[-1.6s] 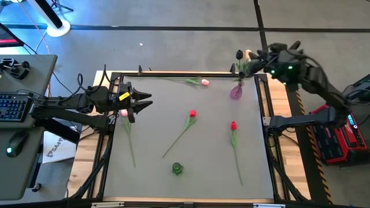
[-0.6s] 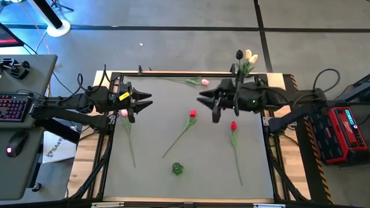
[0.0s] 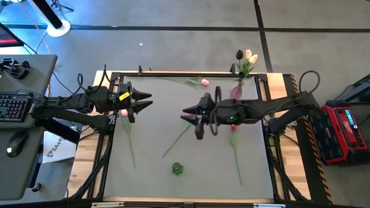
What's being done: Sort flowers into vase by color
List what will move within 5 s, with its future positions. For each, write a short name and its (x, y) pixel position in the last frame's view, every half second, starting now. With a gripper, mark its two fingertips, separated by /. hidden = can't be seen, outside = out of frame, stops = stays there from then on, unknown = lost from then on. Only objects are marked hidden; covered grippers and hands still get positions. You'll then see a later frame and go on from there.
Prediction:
robot's left gripper: (151, 96)/(152, 101) (151, 96)/(152, 101) (151, 95)/(153, 100) (163, 98)/(164, 103) (164, 88)/(167, 92) (171, 81)/(174, 84) (171, 80)/(173, 84) (174, 76)/(175, 80) (174, 80)/(175, 84) (174, 81)/(175, 84) (176, 83)/(176, 83)
robot's right gripper: (182, 116)/(183, 111) (172, 109)/(175, 106) (185, 104)/(189, 103) (193, 106)/(197, 105) (206, 105)/(210, 104) (206, 109)/(210, 107) (207, 116)/(211, 114) stops

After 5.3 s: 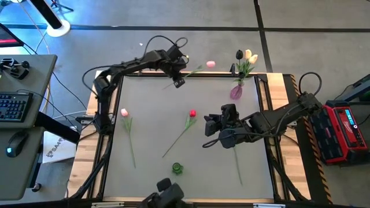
pink tulip: (193, 73) (194, 67) (193, 61) (189, 53) (188, 58) (194, 83) (182, 86) (162, 80) (162, 84) (161, 88) (167, 96)
robot's left gripper: (181, 80)/(181, 80) (181, 78)/(181, 78) (177, 75)/(177, 75) (175, 70)/(175, 70) (175, 70)/(175, 70) (184, 99)/(184, 99) (175, 103)/(175, 103) (163, 99)/(163, 99) (163, 100)/(163, 100) (157, 102)/(157, 102) (170, 117)/(170, 117)
robot's right gripper: (205, 116)/(209, 115) (207, 117)/(211, 115) (210, 117)/(214, 116) (209, 122)/(213, 121) (208, 123)/(212, 121) (193, 105)/(197, 103) (188, 101)/(191, 98) (179, 104)/(181, 101) (169, 101)/(170, 97) (176, 98)/(177, 94) (172, 113)/(172, 109)

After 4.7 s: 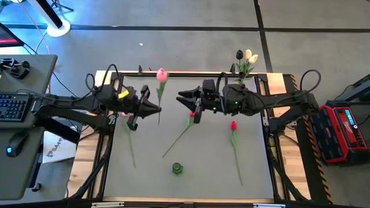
pink tulip: (161, 90) (171, 99) (182, 109) (182, 120) (179, 125) (178, 132) (177, 141) (176, 150) (172, 154) (171, 156) (171, 162)
robot's left gripper: (161, 109)/(161, 109) (175, 122)/(175, 122) (177, 126)/(176, 126) (157, 113)/(156, 118) (147, 109)/(146, 115) (149, 110)/(148, 116) stops
robot's right gripper: (177, 98)/(179, 94) (172, 117)/(173, 112) (173, 120)/(173, 119) (173, 126)/(173, 126) (171, 132)/(171, 132) (175, 148)/(175, 148) (173, 150)/(173, 150) (172, 158)/(172, 158) (169, 162)/(169, 162) (166, 164)/(166, 163) (169, 166)/(169, 165)

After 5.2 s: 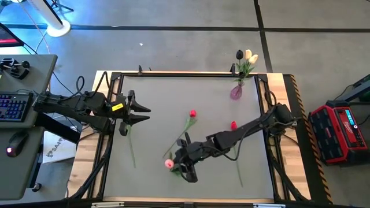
pink tulip: (172, 165) (165, 171) stops
pink tulip: (128, 133) (128, 133) (128, 133) (128, 133) (128, 133) (128, 133) (128, 133) (128, 133) (128, 133) (129, 133) (136, 130)
robot's left gripper: (150, 111)/(149, 117) (150, 111)/(149, 117) (150, 111)/(149, 117) (150, 111)/(150, 117) (151, 111)/(149, 116) (146, 112)/(148, 113) (130, 123)/(131, 123) (133, 132)/(134, 132) (129, 136)/(133, 136) (128, 137)/(132, 137) (132, 137)/(132, 137)
robot's right gripper: (172, 171)/(170, 166) (170, 173)/(169, 165) (171, 168)/(169, 159) (165, 148)/(165, 140) (160, 123)/(163, 116) (160, 114)/(163, 108) (162, 112)/(165, 106) (164, 114)/(167, 107) stops

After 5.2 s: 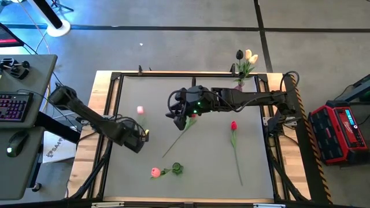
pink tulip: (140, 129) (155, 114) (160, 99) (164, 102) (166, 101) (169, 101) (165, 99) (164, 98) (168, 102) (176, 118) (177, 138)
robot's left gripper: (138, 136)/(138, 136) (153, 122)/(153, 122) (160, 109)/(160, 109) (164, 114)/(164, 114) (163, 110)/(164, 112) (149, 104)/(151, 107) (139, 99)/(139, 104) (135, 100)/(134, 108) stops
robot's right gripper: (167, 114)/(169, 109) (165, 117)/(168, 112) (163, 113)/(167, 108) (160, 112)/(162, 108) (164, 109)/(164, 109) (169, 107)/(169, 107) (163, 104)/(163, 104) (163, 102)/(163, 102) (166, 109)/(166, 109) (179, 121)/(179, 121) (178, 142)/(178, 142)

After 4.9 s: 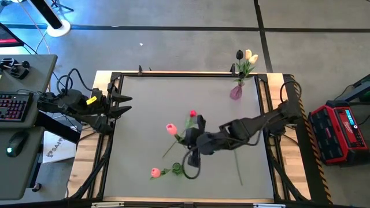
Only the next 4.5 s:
pink tulip: (177, 137) (176, 144) (172, 154) (172, 155) (172, 155) (170, 160) (169, 164) (168, 164) stops
robot's right gripper: (179, 140)/(179, 140) (176, 148)/(176, 148) (171, 158)/(171, 158) (170, 160)/(170, 160) (170, 159)/(170, 159) (172, 159)/(172, 159) (170, 166)/(170, 164) (171, 167)/(171, 161) (172, 166)/(172, 160) (173, 154)/(173, 148)

